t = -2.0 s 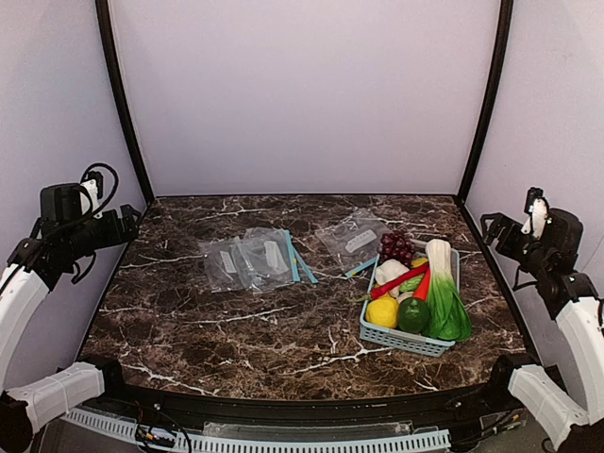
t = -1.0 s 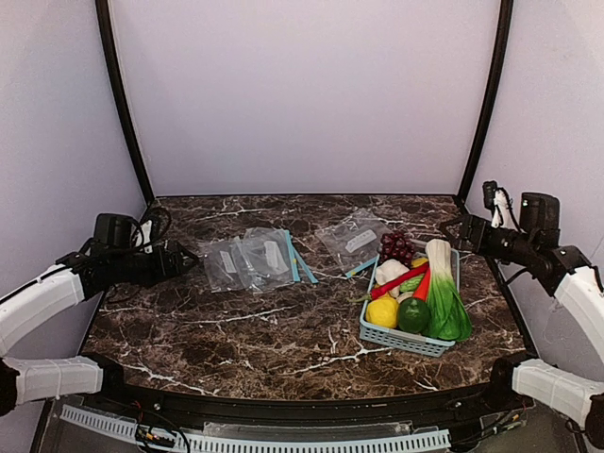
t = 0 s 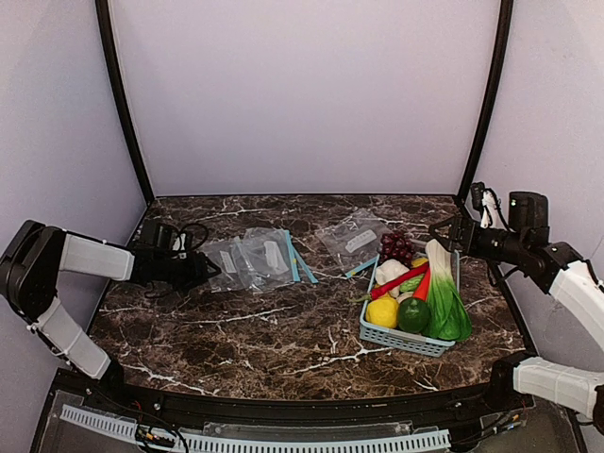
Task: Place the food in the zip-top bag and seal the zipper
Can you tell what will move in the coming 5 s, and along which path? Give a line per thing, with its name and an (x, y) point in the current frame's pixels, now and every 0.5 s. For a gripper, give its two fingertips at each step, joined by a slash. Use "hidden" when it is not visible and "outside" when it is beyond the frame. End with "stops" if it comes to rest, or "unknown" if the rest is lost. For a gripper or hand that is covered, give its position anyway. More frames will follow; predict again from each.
large clear zip-top bag with yellow slider: (265, 258) (265, 258) (265, 258) (265, 258) (265, 258) (263, 257) (261, 256) (261, 256) (266, 257) (266, 255) (260, 240)
robot's left gripper: (208, 278)/(220, 271) (209, 268)/(209, 267) (198, 271)/(201, 269) (217, 251)/(225, 247) (232, 249)/(242, 244) (229, 251)/(240, 245) (227, 250)/(243, 240) (224, 245)/(235, 237) (235, 245)/(244, 239) (238, 247)/(243, 243) (242, 209)/(242, 208)

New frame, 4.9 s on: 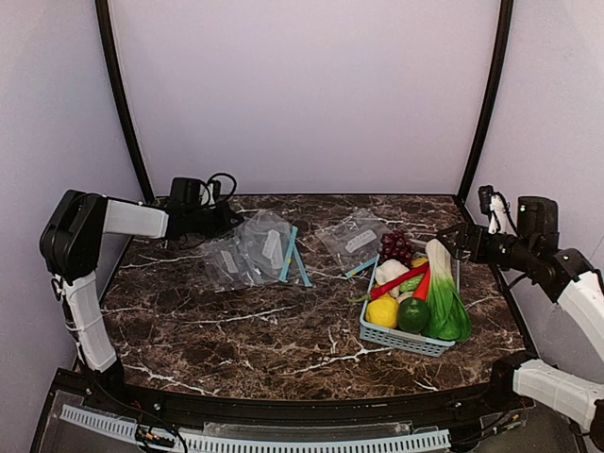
large clear zip-top bag with yellow slider: (263, 245) (237, 204) (258, 225) (275, 237) (277, 238) (278, 241) (278, 242) (303, 248) (314, 279) (304, 299) (301, 302)
small clear zip-top bag with blue zipper: (277, 264) (282, 234) (296, 258) stops
robot's left gripper: (243, 220)/(243, 220) (223, 162)/(224, 162) (238, 168)/(238, 168) (251, 176)/(251, 176) (248, 173)/(248, 173) (248, 178)/(248, 178) (246, 178)/(246, 178) (209, 191)/(231, 198) (260, 211)/(276, 234) (300, 246)/(301, 263) (305, 256)/(305, 264)
robot's right gripper: (438, 234)/(464, 239) (442, 228)/(467, 233) (431, 220)/(450, 224) (400, 224)/(403, 219) (355, 221)/(355, 215) (348, 207)/(347, 203) (347, 203)/(347, 203) (347, 214)/(347, 214) (331, 256)/(331, 256) (314, 268)/(314, 267) (309, 272)/(309, 272)

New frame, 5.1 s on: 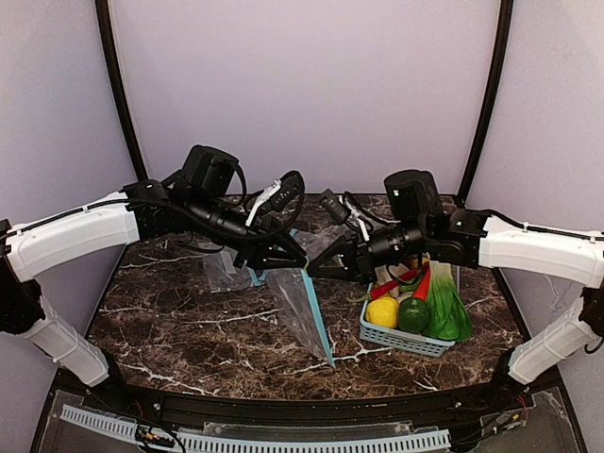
large clear zip-top bag with yellow slider: (301, 302) (285, 305) (286, 305) (286, 302) (284, 295) (281, 290) (273, 283) (264, 279) (259, 278) (253, 278) (261, 292)
robot's left gripper: (305, 257)/(305, 263) (305, 260)/(305, 260) (305, 259)/(305, 259) (302, 256)/(302, 256) (290, 239)/(290, 239) (283, 231)/(283, 232) (275, 221)/(275, 221) (262, 212)/(262, 212) (256, 208)/(257, 208) (261, 220)/(261, 220) (273, 247)/(273, 247)
robot's right gripper: (309, 272)/(309, 272) (308, 273)/(308, 273) (308, 273)/(309, 272) (311, 280)/(311, 279) (313, 285)/(313, 285) (315, 291)/(315, 291) (318, 300)/(318, 299) (320, 312)/(320, 311) (321, 318)/(321, 318) (322, 313)/(328, 304) (314, 293)/(324, 282)

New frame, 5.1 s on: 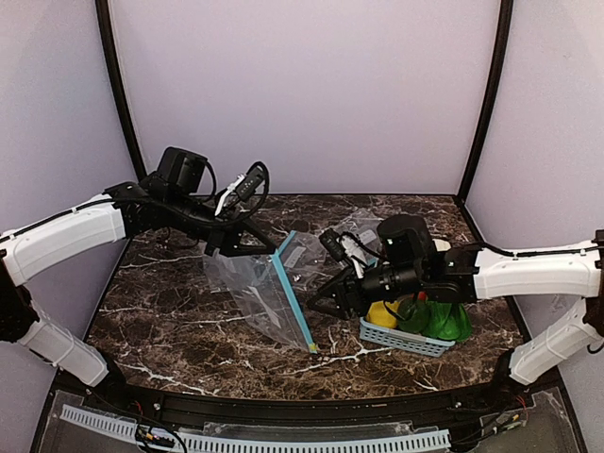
large clear zip-top bag with yellow slider: (263, 296) (266, 297) (264, 297) (263, 296) (260, 297) (258, 298) (277, 295) (302, 283) (318, 274) (311, 276) (311, 276)
robot's left gripper: (274, 249)/(274, 249) (275, 251)/(275, 251) (275, 251)/(275, 251) (275, 252)/(275, 252) (276, 253)/(276, 253) (276, 253)/(275, 253) (270, 240)/(273, 253) (255, 223)/(271, 238) (290, 254)/(303, 259) (297, 262)/(308, 265) (298, 267)/(308, 269)
robot's right gripper: (308, 305)/(319, 293) (302, 315)/(312, 303) (301, 315)/(311, 303) (300, 314)/(309, 304) (294, 308)/(301, 300) (289, 310)/(290, 308) (295, 306)/(295, 306) (315, 282)/(316, 282) (310, 281)/(310, 281) (305, 285)/(305, 285) (304, 285)/(304, 285)

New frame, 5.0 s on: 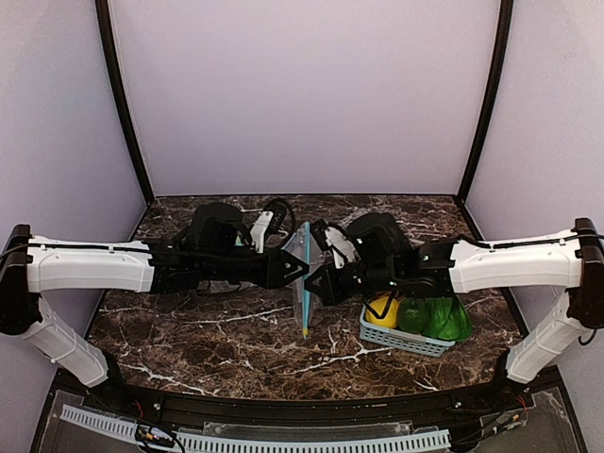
large clear zip-top bag with yellow slider: (311, 276) (312, 276) (315, 276) (316, 276) (309, 273) (299, 268) (296, 262) (297, 261) (288, 262) (282, 263) (285, 267)
robot's left gripper: (298, 266)/(308, 269) (296, 272)/(303, 274) (284, 273)/(290, 274) (289, 272)/(297, 274) (292, 273)/(292, 273) (264, 257)/(264, 257) (277, 262)/(277, 262) (286, 260)/(286, 260) (264, 258)/(264, 258) (243, 259)/(244, 259) (266, 267)/(267, 267)
robot's right gripper: (304, 285)/(305, 285) (303, 285)/(303, 285) (302, 282)/(303, 282) (302, 283)/(303, 283) (307, 283)/(307, 283) (317, 276)/(317, 276) (312, 263)/(317, 262) (295, 266)/(317, 262) (302, 265)/(337, 259) (311, 263)/(346, 259) (288, 272)/(324, 264)

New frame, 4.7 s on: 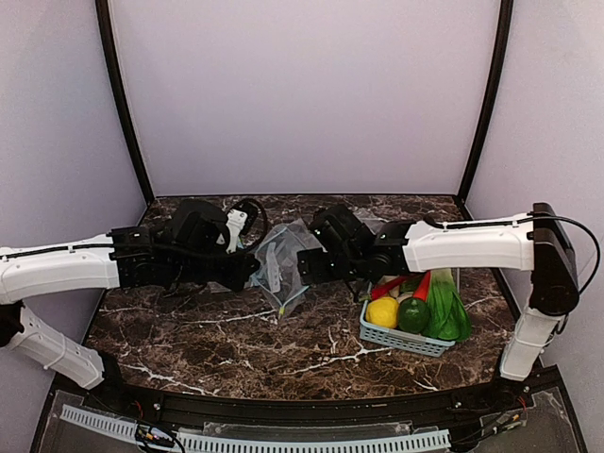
large clear zip-top bag with yellow slider: (284, 265) (286, 269) (267, 254) (223, 240) (229, 264) (234, 265) (237, 264) (251, 266) (272, 269) (284, 273) (287, 274)
green and white bok choy: (444, 296) (444, 296) (444, 296) (444, 296) (444, 296) (444, 296) (448, 291) (448, 261) (405, 275) (347, 308) (325, 317)
robot's left gripper: (257, 264)/(257, 264) (267, 264)/(267, 264) (243, 246)/(243, 246) (203, 231)/(203, 232) (227, 262)/(228, 262) (232, 262)/(232, 262) (234, 260)/(234, 260) (240, 263)/(241, 263) (267, 270)/(267, 270) (281, 273)/(282, 273) (285, 273)/(285, 273)
robot's right gripper: (300, 266)/(337, 261) (280, 269)/(315, 258) (301, 263)/(333, 251) (404, 252)/(444, 253) (430, 268)/(462, 274) (430, 280)/(452, 283) (439, 276)/(453, 278) (450, 241)/(463, 242) (396, 250)/(404, 248) (327, 297)/(332, 294) (303, 307)/(309, 304)

